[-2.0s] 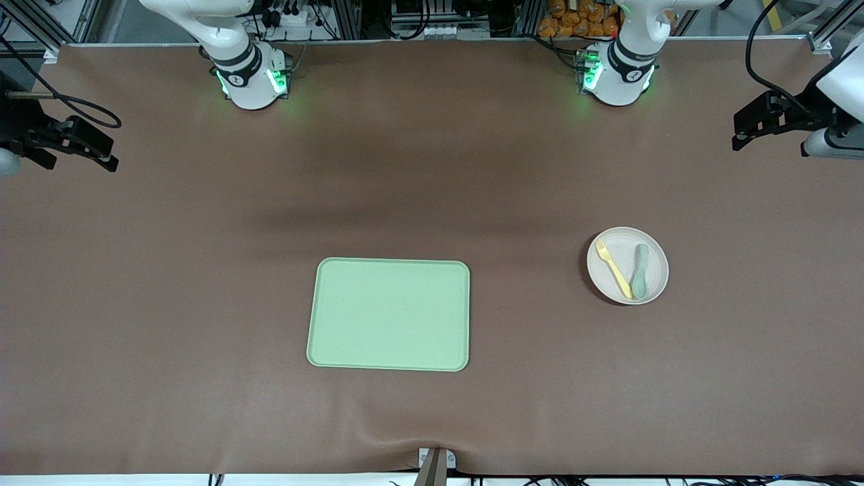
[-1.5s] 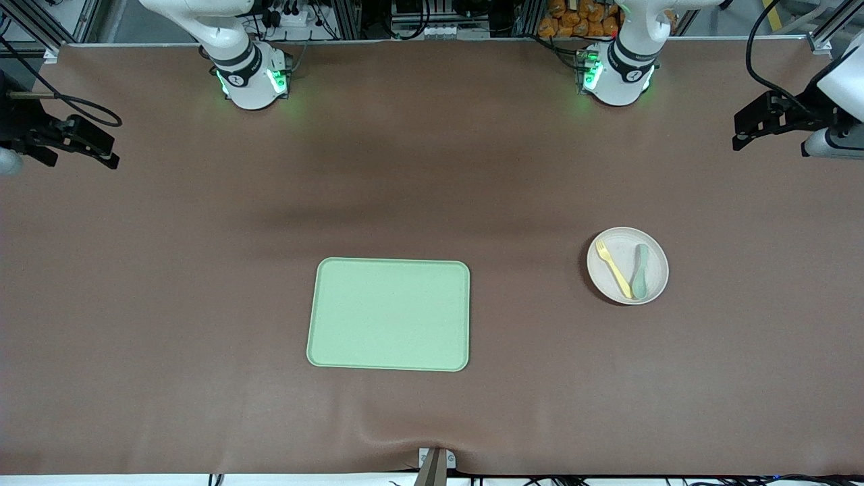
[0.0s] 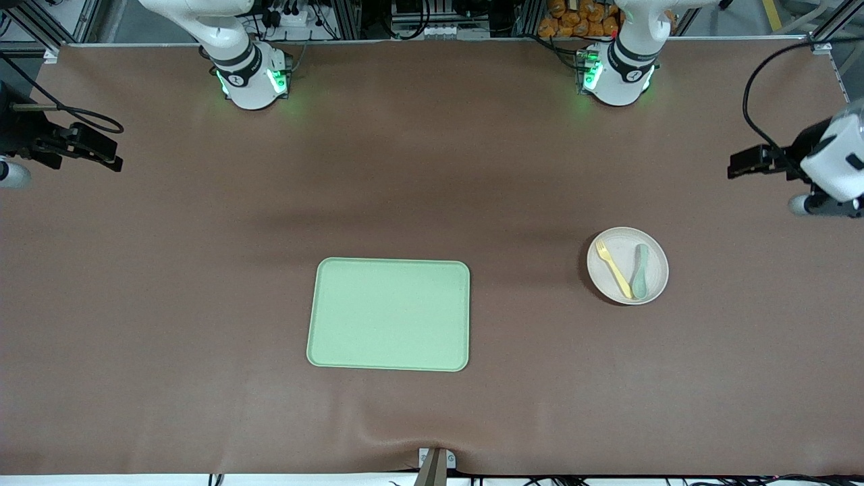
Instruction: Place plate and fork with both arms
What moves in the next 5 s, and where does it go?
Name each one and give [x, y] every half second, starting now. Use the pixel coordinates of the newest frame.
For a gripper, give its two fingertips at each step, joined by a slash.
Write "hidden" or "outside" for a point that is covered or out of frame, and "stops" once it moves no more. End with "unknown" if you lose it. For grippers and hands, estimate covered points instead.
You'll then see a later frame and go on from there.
robot's left gripper: [730, 173]/[784, 174] [712, 229]/[759, 229] [693, 265]/[734, 263] [664, 272]/[701, 270] [661, 272]/[696, 274] [657, 267]/[691, 270] [654, 266]/[688, 270] [660, 267]/[671, 269] [664, 269]/[667, 269] [667, 270]/[669, 271] [659, 273]/[661, 274]

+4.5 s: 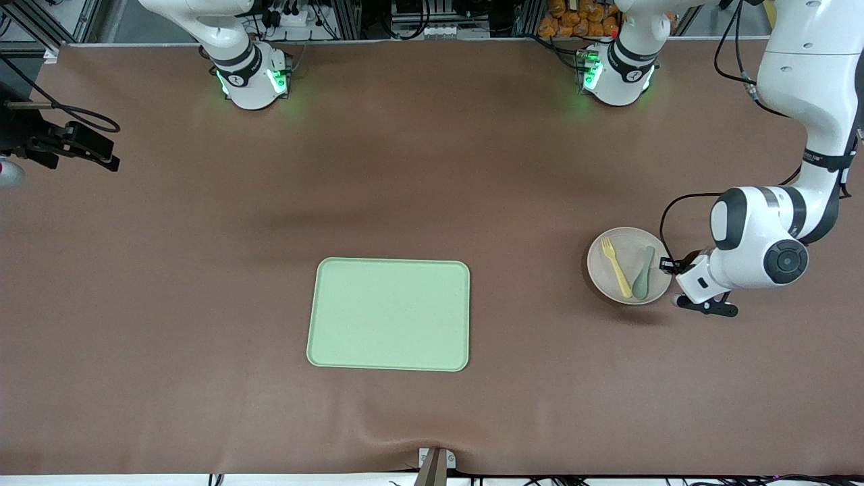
round beige plate: [629, 266] [616, 274] [572, 285] [509, 293] [441, 298] [412, 295] [402, 299] [401, 305] stops
yellow fork: [617, 269] [603, 277] [559, 290] [497, 297] [431, 301] [404, 298] [393, 303] stops
grey-green spoon: [644, 273] [632, 280] [589, 291] [526, 298] [459, 304] [428, 302] [417, 306] stops
robot's left gripper: [667, 270]/[669, 271] [659, 273]/[661, 274] [624, 282]/[626, 282] [522, 294]/[523, 294] [472, 300]/[473, 300] [448, 293]/[450, 293] [439, 300]/[440, 300] [437, 301]/[439, 301] [424, 302]/[449, 305] [434, 312]/[469, 312] [510, 296]/[549, 295]
robot's right gripper: [59, 163]/[115, 166] [59, 163]/[115, 166] [59, 163]/[115, 166] [58, 163]/[115, 166] [57, 163]/[114, 166] [62, 172]/[118, 174] [84, 203]/[136, 205] [115, 225]/[163, 226] [169, 267]/[211, 267] [237, 291]/[279, 284] [327, 301]/[366, 290]

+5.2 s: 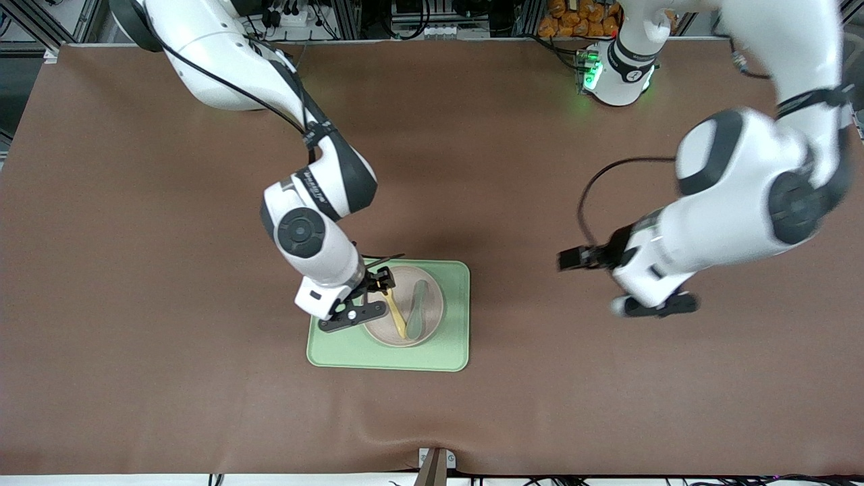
yellow fork: [393, 306] [393, 306] [393, 306] [393, 306] [393, 306] [387, 310] [375, 317] [353, 322] [343, 320] stops
robot's left gripper: [560, 266]/[603, 264] [666, 194]/[721, 189] [706, 168]/[764, 168] [730, 150]/[789, 156] [740, 144]/[801, 147] [737, 142]/[797, 146] [737, 141]/[797, 145] [739, 153]/[799, 157] [776, 149]/[837, 148] [801, 147]/[862, 143] [790, 139]/[852, 137]
robot's right gripper: [348, 302]/[383, 291] [360, 305]/[385, 296] [376, 306]/[397, 298] [375, 307]/[394, 299] [376, 306]/[394, 299] [384, 303]/[390, 301] [381, 304]/[386, 303] [341, 316]/[347, 315] [338, 312]/[344, 311] [337, 309]/[348, 309] [320, 312]/[351, 312]

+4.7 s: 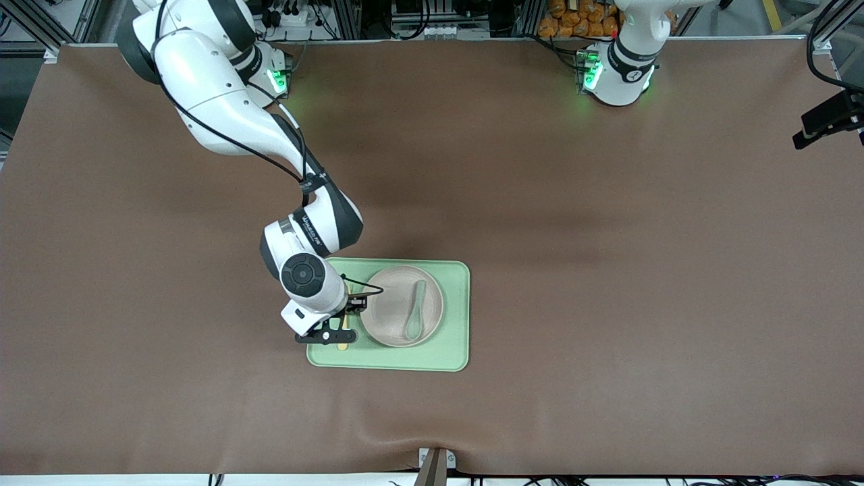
robot's left gripper: [797, 144]/[858, 141] [789, 139]/[851, 136] [774, 137]/[836, 136] [773, 136]/[834, 136] [767, 136]/[829, 137] [768, 136]/[830, 137] [775, 147]/[833, 146] [767, 146]/[825, 147] [747, 144]/[804, 147] [745, 153]/[805, 156] [739, 154]/[800, 160]
robot's right gripper: [332, 309]/[351, 309] [302, 315]/[341, 316] [249, 301]/[292, 307] [201, 277]/[248, 283] [128, 235]/[183, 239] [86, 213]/[145, 215] [67, 192]/[124, 192] [72, 193]/[129, 193] [68, 195]/[124, 195] [51, 193]/[109, 193] [59, 187]/[117, 185]

